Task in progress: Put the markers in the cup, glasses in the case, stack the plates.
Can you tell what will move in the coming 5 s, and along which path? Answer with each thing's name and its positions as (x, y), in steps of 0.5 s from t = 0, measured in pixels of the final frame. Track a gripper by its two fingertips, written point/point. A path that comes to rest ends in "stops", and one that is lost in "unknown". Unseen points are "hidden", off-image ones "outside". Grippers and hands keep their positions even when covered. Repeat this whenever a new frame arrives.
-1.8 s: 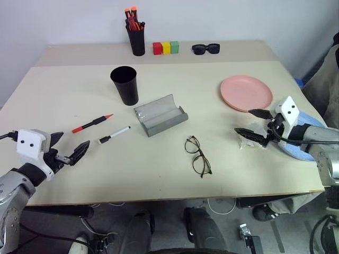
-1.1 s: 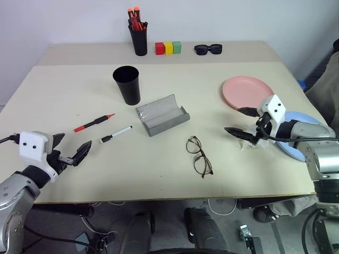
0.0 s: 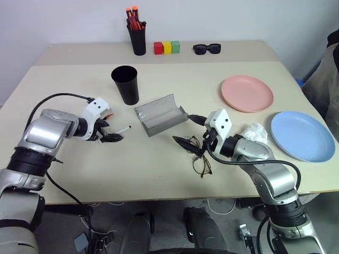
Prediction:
white marker with black cap: (115, 134) (113, 133) (119, 121) (120, 66) (120, 44) (122, 58) (124, 71) (126, 83) (126, 85) (126, 85) hidden
red and black marker: (93, 123) (93, 123) hidden (93, 123) (93, 123) (93, 123) (93, 123) (93, 123) (94, 126) (91, 104) (100, 80)
left gripper: (109, 125)/(123, 138) (114, 128)/(120, 131) (120, 116)/(124, 119) (118, 61)/(124, 62) (116, 38)/(122, 38) (113, 57)/(120, 58) (101, 80)/(114, 85) (90, 103)/(108, 112) (99, 117)/(109, 123) (95, 94)/(99, 97) (100, 67)/(103, 67)
right gripper: (187, 116)/(172, 137) (182, 118)/(167, 139) (180, 116)/(166, 138) (181, 101)/(164, 120) (182, 91)/(162, 107) (182, 92)/(161, 106) (180, 93)/(160, 108) (179, 94)/(159, 109) (181, 95)/(161, 110) (178, 102)/(159, 118) (178, 101)/(160, 117)

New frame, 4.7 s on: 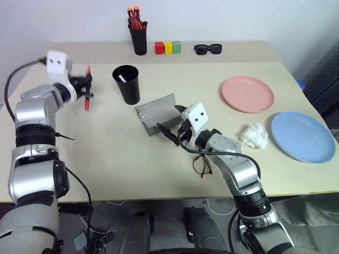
red and black marker: (88, 87) (107, 74) (127, 61) (134, 79) stops
grey glasses case: (162, 115) (162, 115) (162, 115) (162, 115) (162, 115) (164, 115) (162, 124) (158, 136) stops
left gripper: (89, 76)/(92, 78) (107, 60)/(111, 60) (125, 44)/(130, 42) (106, 29)/(130, 29) (157, 104)/(169, 117) (159, 124)/(166, 133) (154, 135)/(156, 140) (150, 139)/(151, 155) (143, 139)/(147, 157) (142, 148)/(147, 166) (144, 154)/(151, 173)
right gripper: (174, 106)/(157, 123) (181, 98)/(162, 113) (188, 89)/(166, 103) (188, 91)/(168, 107) (210, 98)/(193, 119) (206, 121)/(193, 143) (211, 131)/(199, 152) (212, 141)/(200, 158) (206, 147)/(193, 159) (204, 148)/(192, 158) (206, 146)/(196, 155)

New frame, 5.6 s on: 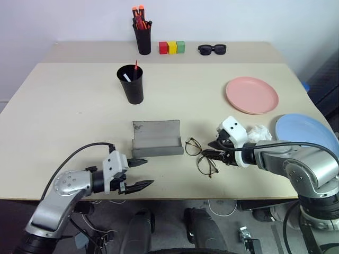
grey glasses case: (157, 138) (157, 138) (157, 138) (153, 140) (153, 140) (155, 139) (159, 139) (159, 139) (159, 142) (160, 146) (160, 147)
round tortoiseshell eyeglasses: (201, 157) (201, 157) (211, 153) (164, 120) (154, 135) (157, 142) (160, 142) (160, 142) (160, 142) (160, 142) hidden
left gripper: (148, 161)/(154, 181) (157, 152)/(164, 173) (154, 150)/(161, 169) (110, 143)/(122, 156) (109, 146)/(120, 159) (113, 140)/(124, 154) (133, 121)/(135, 123) (157, 113)/(158, 115) (158, 125)/(159, 127) (153, 139)/(155, 142) (157, 144)/(158, 146)
right gripper: (208, 144)/(201, 152) (205, 150)/(200, 156) (213, 148)/(211, 150) (167, 114)/(165, 116) (159, 129)/(157, 131) (162, 139)/(156, 145) (174, 122)/(167, 141) (193, 124)/(185, 143) (198, 125)/(189, 144) (201, 123)/(192, 140) (215, 113)/(207, 125)

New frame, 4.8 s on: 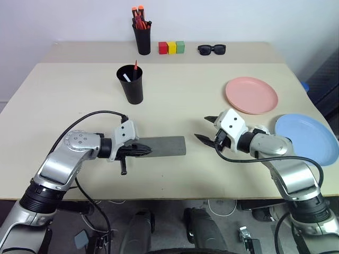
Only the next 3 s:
pink plate: (248, 94) (248, 94) (253, 92) (285, 96) (306, 130) (310, 138) (310, 138)
crumpled white tissue: (255, 137) (255, 137) (255, 137) (255, 137) (255, 137) (255, 137) (267, 132)
left gripper: (151, 149)/(153, 151) (166, 136)/(167, 139) (179, 142)/(181, 144) (193, 147)/(194, 150) (199, 149)/(200, 152) (197, 149)/(198, 152) (195, 148)/(196, 151)
right gripper: (204, 117)/(194, 134) (231, 106)/(227, 113) (238, 105)/(236, 108) (268, 112)/(265, 116) (289, 138)/(286, 143) (269, 132)/(254, 146) (269, 130)/(262, 137)

